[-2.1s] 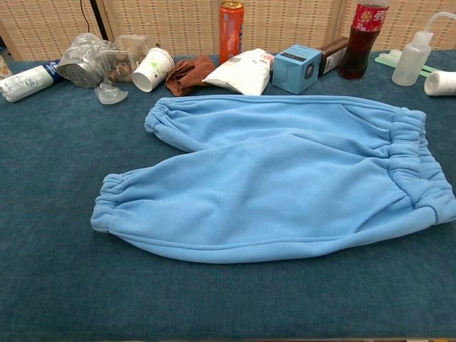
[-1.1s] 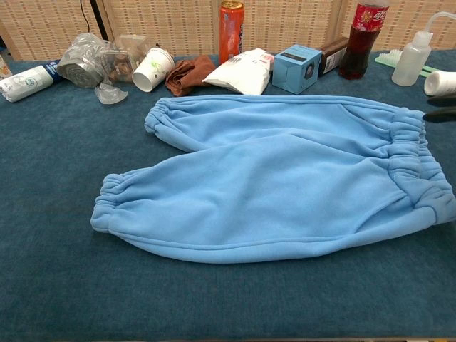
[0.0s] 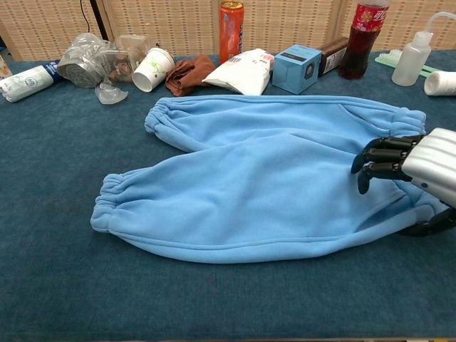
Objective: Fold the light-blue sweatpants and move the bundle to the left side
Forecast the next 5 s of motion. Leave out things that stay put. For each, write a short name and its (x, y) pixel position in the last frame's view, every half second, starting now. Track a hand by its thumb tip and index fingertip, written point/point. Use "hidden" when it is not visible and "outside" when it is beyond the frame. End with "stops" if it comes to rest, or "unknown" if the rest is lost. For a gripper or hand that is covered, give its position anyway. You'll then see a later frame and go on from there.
light-blue sweatpants: (277, 177) (274, 175) (274, 175) (274, 173) (275, 170) (276, 167) (280, 161) (286, 150) (294, 136) (303, 119) (305, 116)
left robot hand: outside outside (14, 206)/(75, 103) (65, 235)/(130, 146) (104, 248)/(169, 165) (127, 234)/(163, 193) (129, 203)/(130, 190) (144, 165)/(145, 152) (167, 123)/(167, 109) (185, 98)/(185, 85) (191, 93)/(190, 81)
right robot hand: (396, 229)/(363, 192) (385, 206)/(375, 196) (385, 204)/(376, 193) (385, 204)/(378, 192) (386, 199)/(380, 188) (388, 197)/(383, 185) (390, 196)/(386, 183) (392, 160)/(389, 147) (395, 115)/(394, 102) (400, 87)/(400, 75) (397, 85)/(398, 73)

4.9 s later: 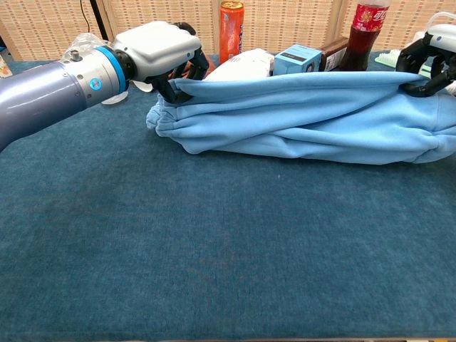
light-blue sweatpants: (305, 117) (304, 112) (298, 115) (299, 121) (299, 123) (299, 123) (299, 123) (297, 124) (292, 126) (274, 124) (255, 119)
left robot hand: (192, 96)/(191, 84) (187, 83)/(187, 71) (174, 89)/(175, 76) (158, 93)/(183, 54) (105, 80)/(143, 10) (9, 84)/(32, 0) outside outside outside outside outside
right robot hand: (400, 86)/(400, 74) (387, 81)/(388, 68) (373, 83)/(375, 71) (386, 99)/(368, 58) (424, 107)/(383, 38) (442, 149)/(379, 80) (426, 165)/(359, 107) (399, 157)/(363, 134) (394, 149)/(366, 135) (360, 123)/(334, 112) (305, 94)/(281, 88)

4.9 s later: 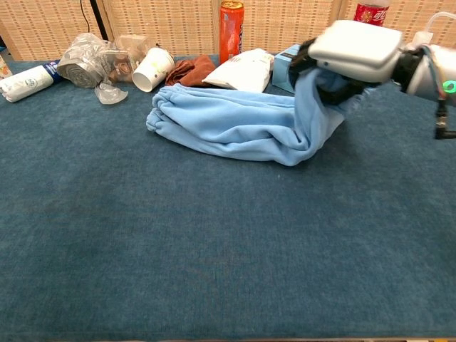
light-blue sweatpants: (259, 119) (238, 119) (227, 117) (222, 112) stops
left robot hand: outside outside outside outside outside (108, 93)/(166, 12) (180, 110)/(247, 43) (172, 128)/(235, 70) (145, 130)/(198, 70) (161, 141)/(212, 83) (171, 140)/(218, 85)
right robot hand: (319, 94)/(294, 87) (249, 94)/(228, 92) (217, 102)/(175, 73) (217, 86)/(164, 20) (340, 79)/(304, 3) (432, 77)/(410, 0) outside outside outside outside outside

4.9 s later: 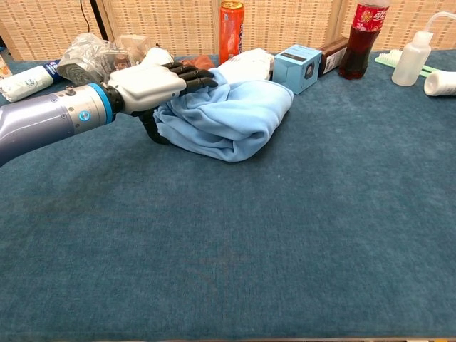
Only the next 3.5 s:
light-blue sweatpants: (222, 115) (223, 113) (216, 104) (193, 92) (97, 78) (0, 114) (0, 146) (0, 162)
left robot hand: (170, 142)/(217, 85) (176, 130)/(221, 86) (169, 111)/(207, 76) (144, 88)/(178, 58) (66, 63)/(103, 20) outside outside outside

